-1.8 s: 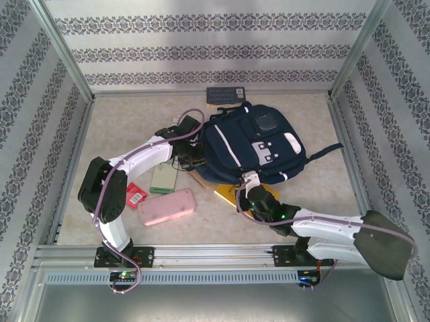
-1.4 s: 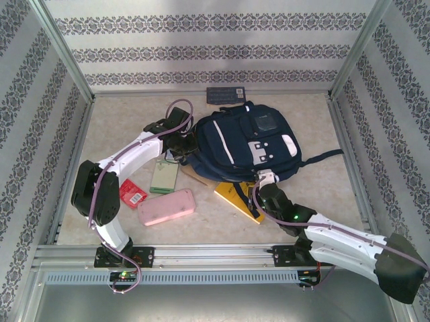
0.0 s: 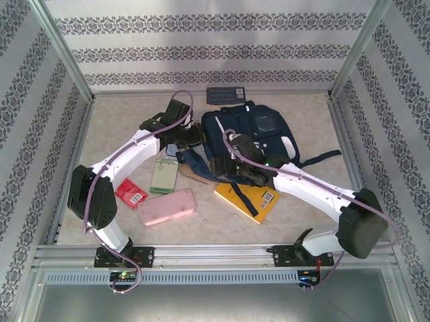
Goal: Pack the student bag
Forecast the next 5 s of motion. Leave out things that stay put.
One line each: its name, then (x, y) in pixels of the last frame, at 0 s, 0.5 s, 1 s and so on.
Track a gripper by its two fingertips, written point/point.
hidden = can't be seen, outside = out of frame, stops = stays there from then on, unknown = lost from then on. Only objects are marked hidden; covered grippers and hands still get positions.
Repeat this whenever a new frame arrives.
navy blue backpack: (245, 144) (256, 134) (268, 129) stops
tan glasses case: (198, 174) (199, 174) (200, 174) (200, 174) (200, 174) (200, 174) (202, 164) (204, 152) (198, 150) (188, 155) (185, 156)
robot's left gripper: (203, 141)/(203, 141) (217, 132)/(217, 132) (201, 138)/(212, 137) (181, 165)/(193, 170) (190, 164)/(199, 175) (192, 165)/(201, 184) (199, 172)/(202, 180) (200, 158)/(205, 169) (189, 147)/(199, 156) (181, 153)/(192, 161) (181, 154)/(192, 161)
robot's right gripper: (215, 164)/(237, 161) (234, 158)/(249, 156) (253, 157)/(271, 158) (228, 162)/(243, 156) (237, 155)/(254, 151) (243, 157)/(260, 155) (243, 157)/(260, 156) (245, 150)/(261, 149) (237, 142)/(253, 141) (227, 148)/(238, 146) (231, 150)/(233, 149)

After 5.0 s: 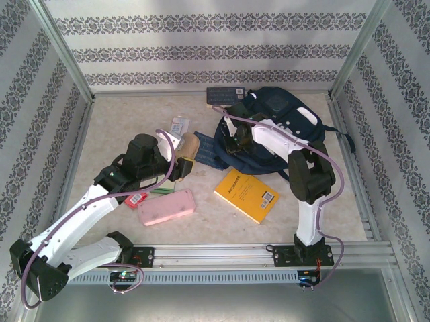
navy blue backpack: (269, 131) (269, 130) (275, 129) (268, 138) (264, 141) (264, 142) (263, 142) (266, 141) (272, 139) (272, 138) (272, 135)
tan glasses case: (185, 156) (186, 156) (188, 156) (191, 156) (192, 157) (192, 157) (192, 158) (195, 156) (206, 151) (235, 148) (258, 146)
robot's left gripper: (181, 154)/(192, 161) (182, 154)/(193, 161) (183, 154)/(194, 161) (189, 153)/(199, 158) (189, 155)/(200, 161) (189, 156)/(200, 162) (189, 156)/(200, 162) (189, 156)/(200, 161) (207, 149)/(217, 149) (238, 129)/(245, 124) (261, 146)/(267, 138)
robot's right gripper: (231, 150)/(233, 149) (236, 142)/(237, 142) (249, 130)/(250, 130) (234, 152)/(235, 153) (229, 152)/(232, 152) (223, 154)/(231, 155) (225, 155)/(225, 155) (235, 138)/(236, 138) (275, 103)/(275, 103) (265, 107)/(266, 107) (262, 101)/(262, 102)

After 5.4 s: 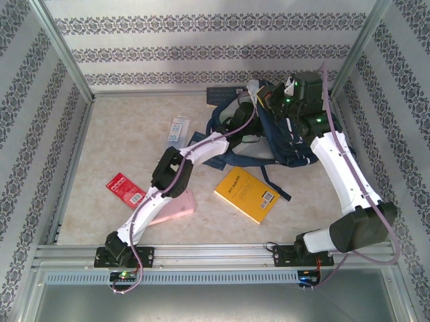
navy blue backpack: (271, 129) (270, 132) (271, 134) (266, 139) (262, 145) (261, 147) (261, 147) (257, 149) (248, 154) (239, 159) (236, 161)
flat red box: (127, 191) (127, 191) (127, 191) (127, 191) (127, 191) (128, 190) (131, 189) (135, 186) (140, 183) (146, 179) (153, 178)
robot's left gripper: (276, 124)/(283, 117) (274, 133)/(287, 122) (249, 128)/(268, 122) (166, 130)/(189, 121) (114, 184)/(135, 168) (117, 200)/(133, 182) (122, 198)/(136, 184) (136, 186)/(147, 177) (134, 179)/(148, 169) (136, 174)/(153, 161) (142, 171)/(154, 159)
robot's right gripper: (257, 93)/(257, 94) (261, 91)/(261, 91) (275, 91)/(276, 91) (269, 103)/(269, 103) (258, 119)/(259, 119) (255, 124)/(255, 124) (253, 125)/(254, 125) (247, 127)/(248, 128) (234, 134)/(234, 134) (196, 153)/(196, 153) (183, 170)/(183, 170)

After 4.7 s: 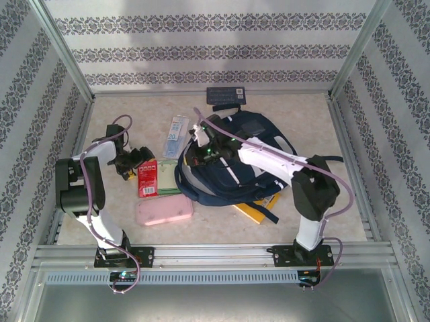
flat red box: (148, 178) (156, 177) (164, 177) (166, 177) (166, 177) (167, 178) (173, 181) (170, 183) (167, 180) (176, 184) (173, 185)
pale green notepad: (169, 177) (169, 176) (170, 176) (171, 175) (172, 175) (174, 174) (178, 173) (177, 176) (180, 174) stops
pink pencil case: (165, 209) (164, 210) (164, 211) (164, 211) (164, 211) (164, 211) (163, 213) (163, 214) (163, 214) (162, 216) (161, 218)
robot's left gripper: (137, 174)/(152, 161) (151, 170)/(162, 157) (158, 167)/(165, 156) (167, 171)/(174, 161) (164, 168)/(166, 167) (161, 168)/(171, 162) (172, 168)/(182, 163) (168, 172)/(176, 168) (171, 168)/(178, 164) (178, 168)/(179, 167) (174, 167)/(174, 167)
robot's right gripper: (186, 163)/(186, 163) (182, 170)/(183, 170) (183, 171)/(184, 171) (184, 171)/(184, 171) (193, 168)/(193, 168) (203, 160)/(203, 160) (204, 161)/(204, 161) stops

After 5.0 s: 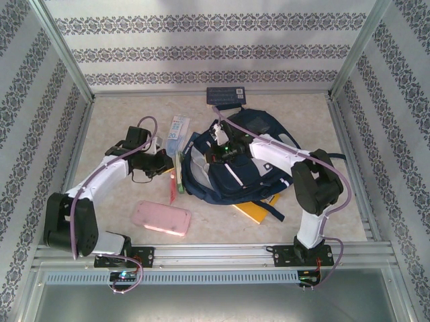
navy blue backpack: (240, 158) (242, 156) (245, 154) (249, 149) (255, 146) (257, 146) stops
flat red box: (173, 185) (190, 171) (208, 157) (230, 144) (247, 146) hidden hidden hidden hidden hidden hidden
pale green notepad: (179, 172) (179, 172) (179, 172) (179, 172) (179, 172) (179, 172) (179, 172) (179, 172) (180, 173) (180, 174) (195, 169)
robot's left gripper: (173, 167)/(174, 167) (166, 156)/(167, 155) (199, 138)/(200, 138) (235, 129)/(236, 128) (252, 136)/(261, 127) (239, 136)/(253, 130) (177, 147)/(198, 143) (165, 163)/(189, 159) (170, 171)/(189, 167) (178, 170)/(183, 169) (174, 161)/(177, 161)
robot's right gripper: (207, 160)/(207, 161) (220, 143)/(220, 143) (234, 120)/(234, 120) (236, 117)/(236, 118) (241, 111)/(241, 111) (248, 111)/(249, 111) (252, 117)/(252, 117) (253, 120)/(253, 120) (252, 122)/(253, 122) (251, 123)/(251, 123) (252, 119)/(252, 119)

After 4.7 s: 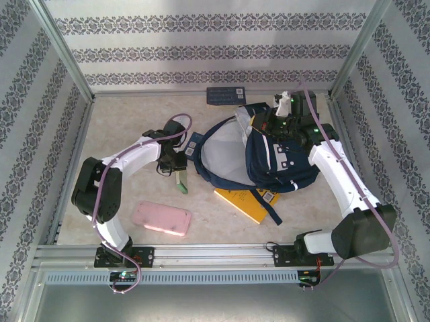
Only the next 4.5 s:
pale green notepad: (181, 175) (204, 164) (227, 153) (250, 142) hidden hidden hidden hidden hidden hidden
robot's left gripper: (179, 170)/(182, 169) (176, 148)/(179, 148) (222, 140)/(224, 139) (250, 139)/(252, 138) (272, 139)/(274, 137) (273, 143)/(284, 136) (235, 138)/(250, 134) (167, 163)/(188, 152) (138, 194)/(159, 179) (115, 185)/(139, 170)
robot's right gripper: (251, 123)/(251, 123) (253, 117)/(253, 117) (253, 114)/(254, 114) (254, 109)/(254, 110) (250, 104)/(250, 104) (251, 102)/(251, 103) (264, 105)/(264, 105) (251, 119)/(251, 120) (223, 132)/(244, 130) (173, 212)/(188, 192)

